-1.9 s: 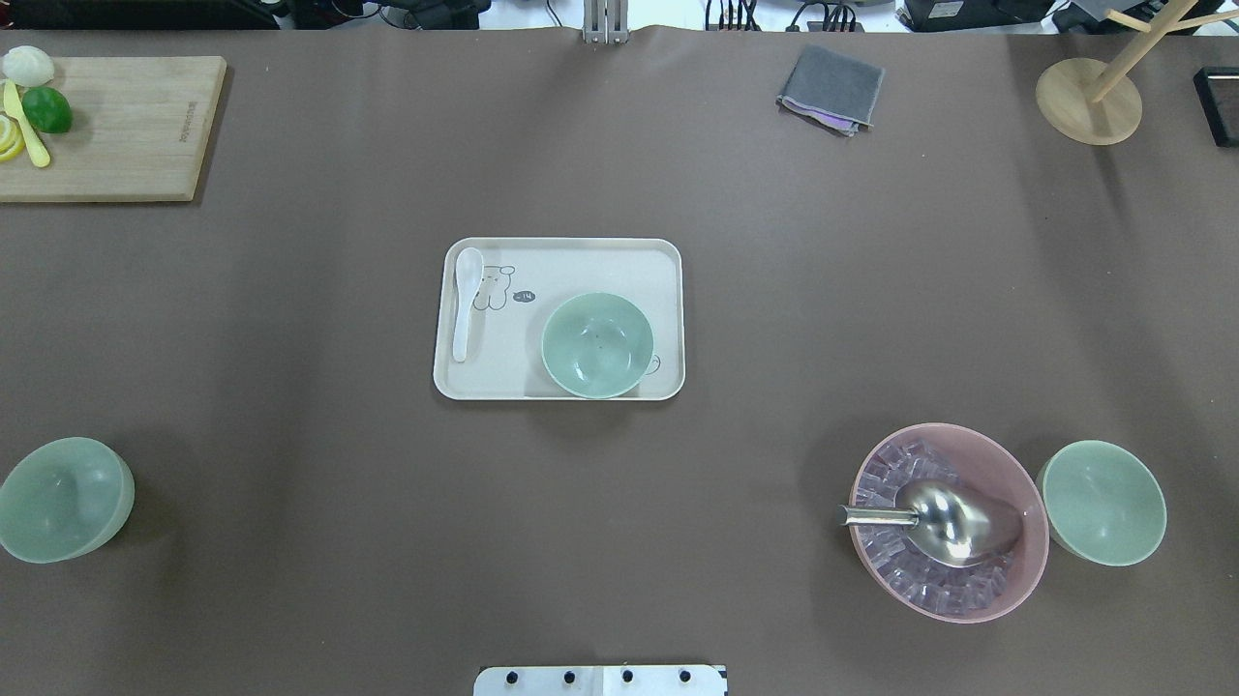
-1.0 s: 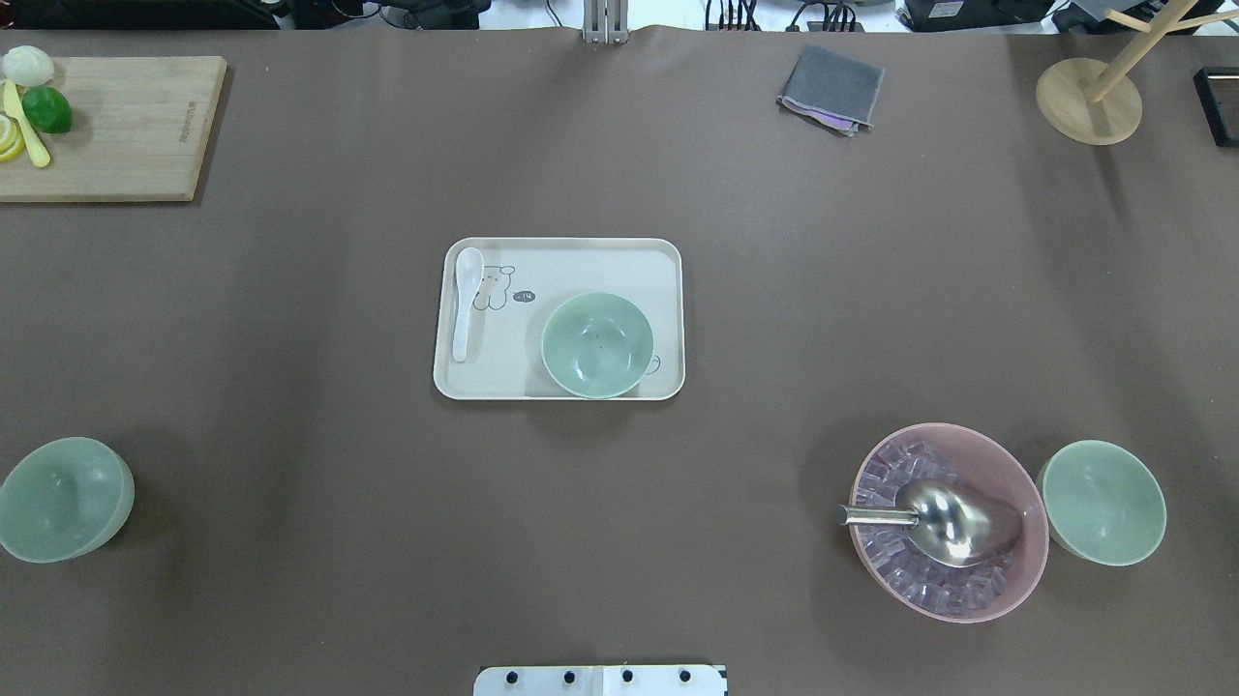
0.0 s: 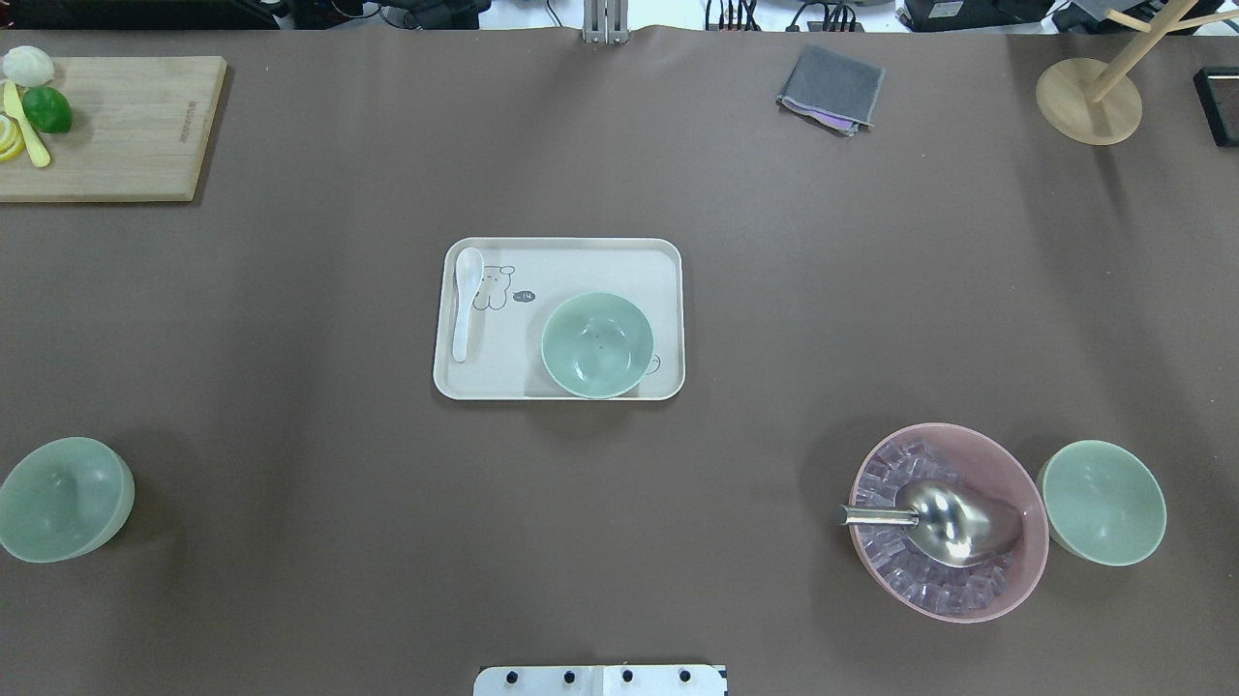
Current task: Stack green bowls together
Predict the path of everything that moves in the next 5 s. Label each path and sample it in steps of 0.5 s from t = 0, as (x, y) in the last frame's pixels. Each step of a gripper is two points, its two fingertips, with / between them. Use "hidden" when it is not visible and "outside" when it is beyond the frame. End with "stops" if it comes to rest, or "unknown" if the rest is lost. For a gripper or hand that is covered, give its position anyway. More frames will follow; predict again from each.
robot's left gripper: outside outside outside outside outside outside outside outside outside outside/(6, 449) outside/(20, 474)

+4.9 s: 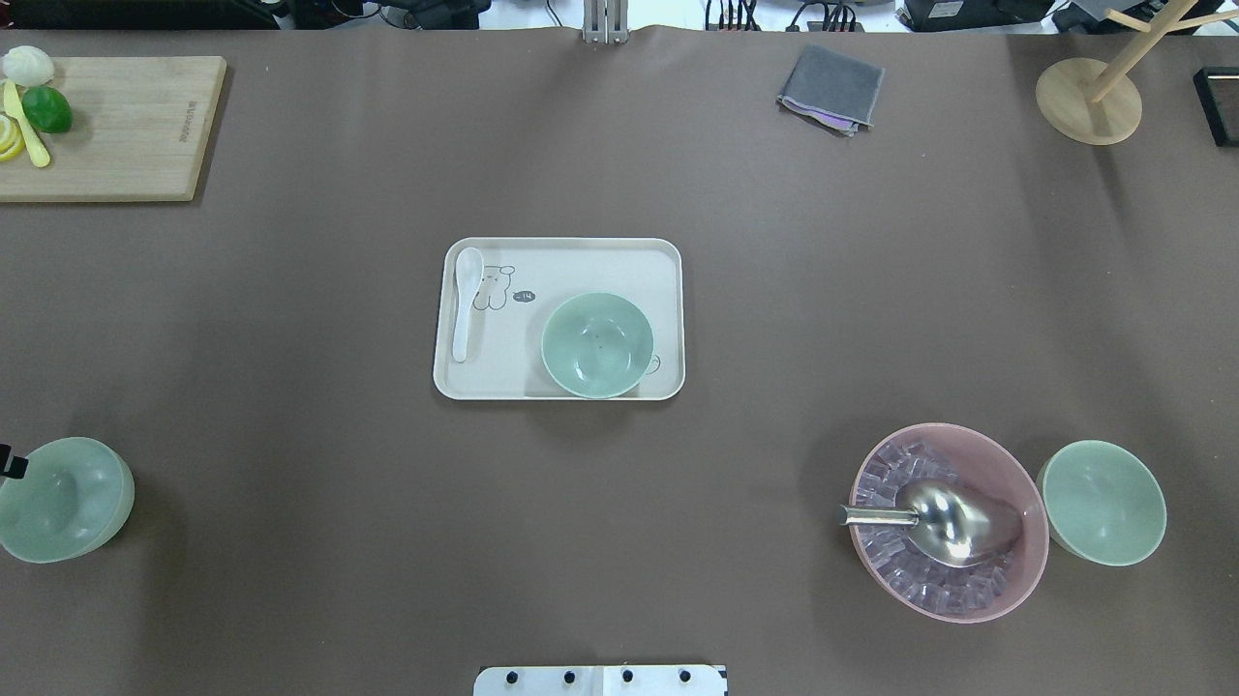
green bowl: (64, 501) (64, 501) (64, 501) (64, 501) (66, 502) (68, 490) (95, 444) (149, 376) (187, 332) (200, 323) (201, 321)
robot's left gripper: outside/(17, 469) outside/(20, 486) outside/(26, 495) (1, 497)/(20, 499) (5, 498)/(16, 499) (12, 495)/(15, 495) (35, 448)/(38, 448) (96, 369)/(99, 369) (130, 338)/(133, 338) stops
robot's right gripper: outside outside outside outside outside outside (1220, 282)/outside (1170, 360)/outside (1121, 440)/(1198, 438) (1111, 482)/(1186, 477) (1118, 496)/(1176, 492)

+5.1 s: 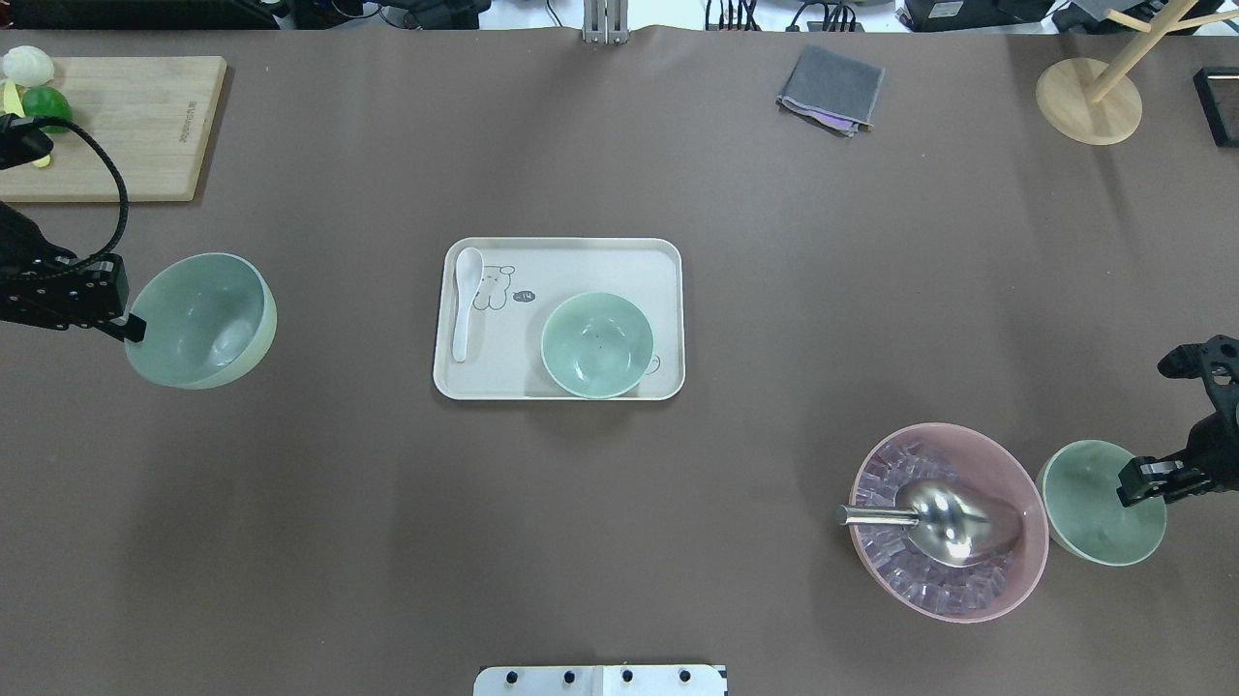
green bowl: (201, 321) (201, 321) (202, 320) (254, 310) (418, 319) (519, 316) (573, 319) (595, 336) (599, 339) stops
green bowl: (1102, 503) (1097, 504) (1098, 502) (1134, 446) (1146, 394) (1142, 380) stops
robot's left gripper: (136, 333)/(139, 332) (136, 333)/(139, 332) (138, 333)/(141, 332) (178, 320)/(181, 319) (359, 336)/(362, 335) (479, 329)/(482, 328) (523, 337)/(525, 336) (535, 353)/(537, 352) stops
robot's right gripper: (1122, 497)/(1168, 494) (1143, 498)/(1149, 498) (1150, 494)/(1153, 493) (1196, 452)/(1200, 452) (1206, 403)/(1210, 404) (1203, 388)/(1206, 389) stops

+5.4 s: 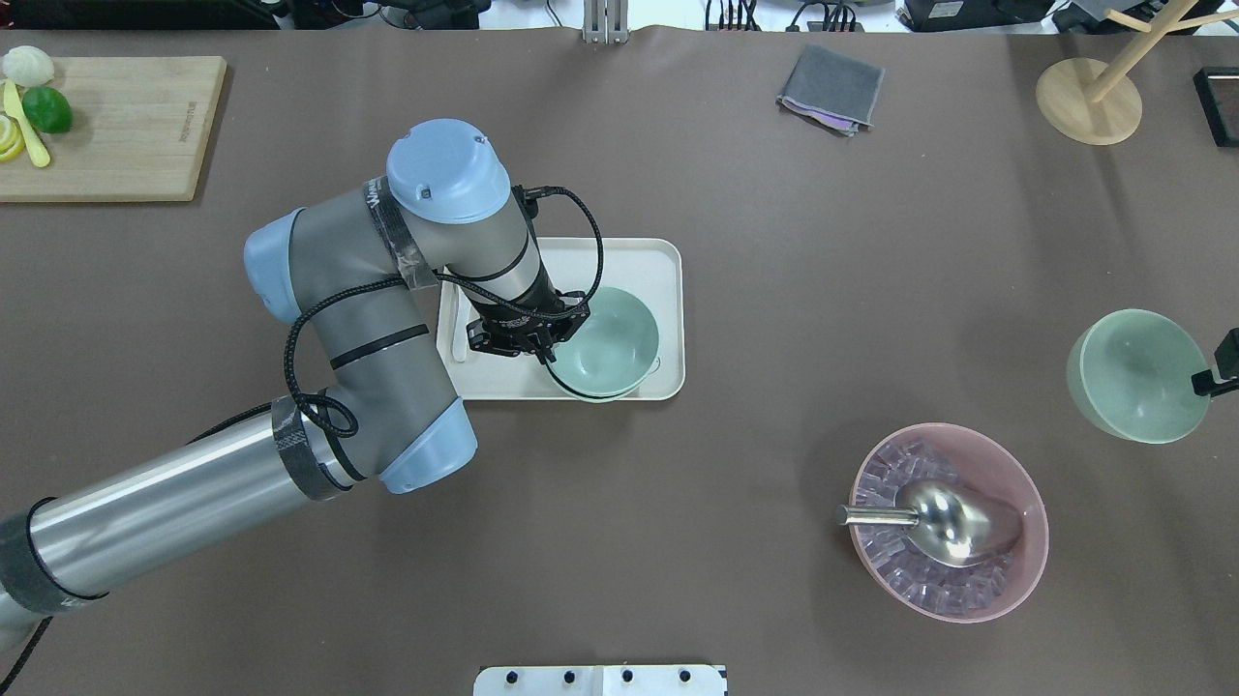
green bowl: (1138, 375) (1138, 375) (1138, 375) (1138, 375) (1138, 375) (1137, 374) (1102, 332) (923, 279) (805, 277) (711, 291) (629, 298)
robot's left gripper: (543, 354)/(546, 353) (541, 354)/(544, 353) (540, 354)/(543, 354) (541, 354)/(543, 354) (543, 349)/(546, 348) (529, 347)/(569, 336) (443, 324)/(519, 305) (288, 289)/(368, 286) (170, 271)/(254, 275) (152, 268)/(237, 271) (152, 269)/(236, 272)
robot's right gripper: (1199, 385)/(1203, 386) (1199, 385)/(1203, 386) (1199, 385)/(1203, 385) (1199, 385)/(1203, 386) (1200, 384)/(1203, 385) (1199, 384)/(1203, 384) (1173, 352)/(1177, 353) (1000, 275)/(1005, 276) (823, 290)/(827, 290) (737, 298)/(741, 298) (693, 304)/(697, 304)

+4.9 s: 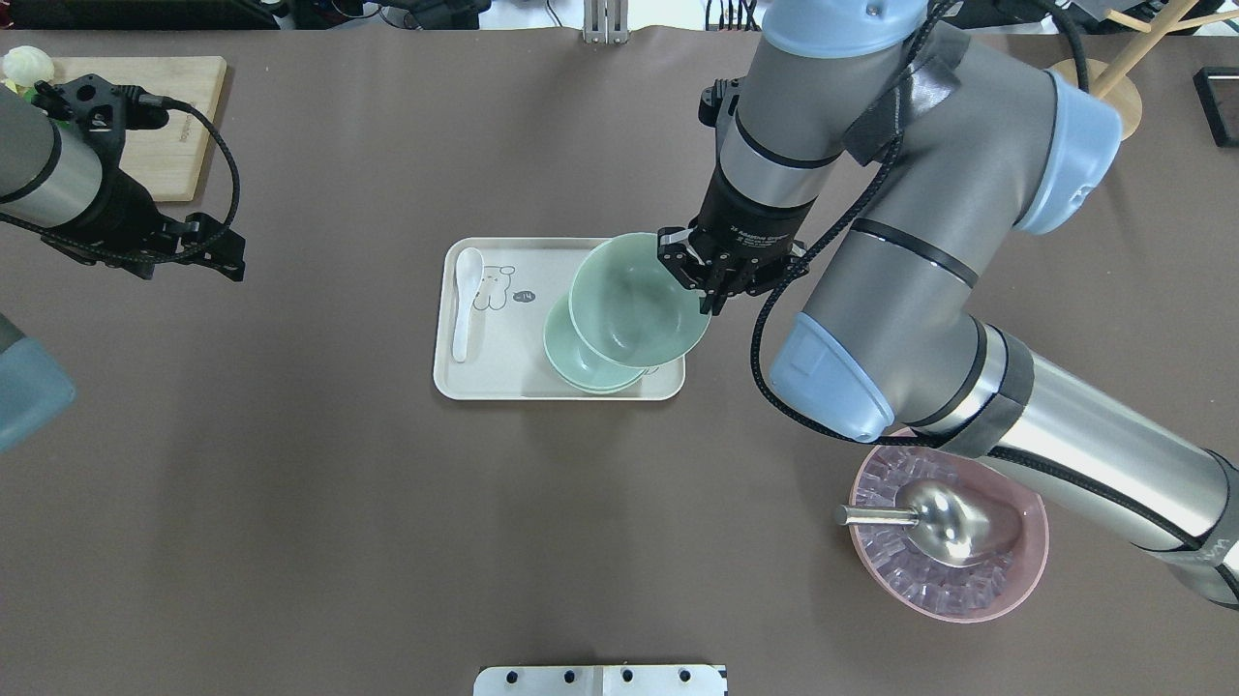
green bowl: (641, 302) (602, 292) (595, 305) (592, 319) stops
robot's right gripper: (704, 305)/(709, 305) (663, 294)/(668, 295) (654, 314)/(659, 314) (650, 322)/(654, 322) stops

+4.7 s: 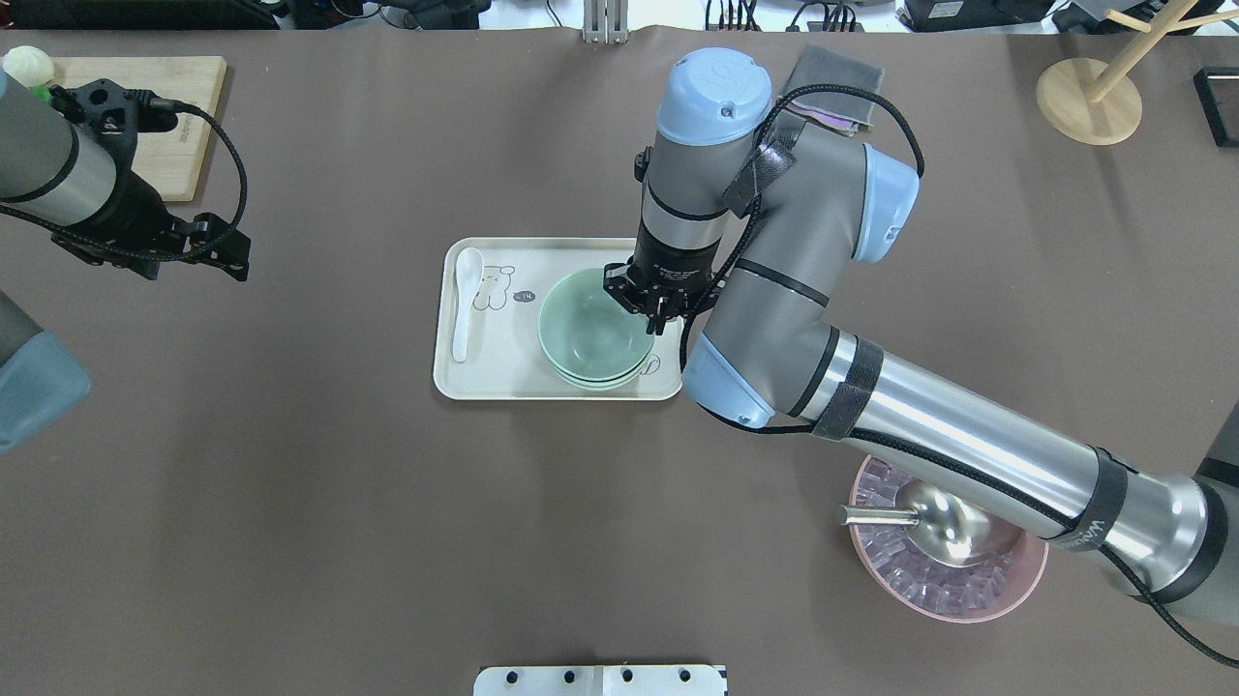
robot's left gripper: (157, 269)/(240, 271) (157, 269)/(240, 271) (157, 270)/(240, 272) (157, 269)/(240, 272) (155, 268)/(239, 270) (127, 248)/(212, 248) (52, 244)/(138, 238) outside outside outside outside
robot's right gripper: (653, 327)/(657, 327) (653, 327)/(657, 328) (653, 330)/(657, 330) (641, 326)/(658, 327) (637, 268)/(711, 280) (823, 189)/(904, 200) (1095, 178)/(1178, 174) outside outside outside outside

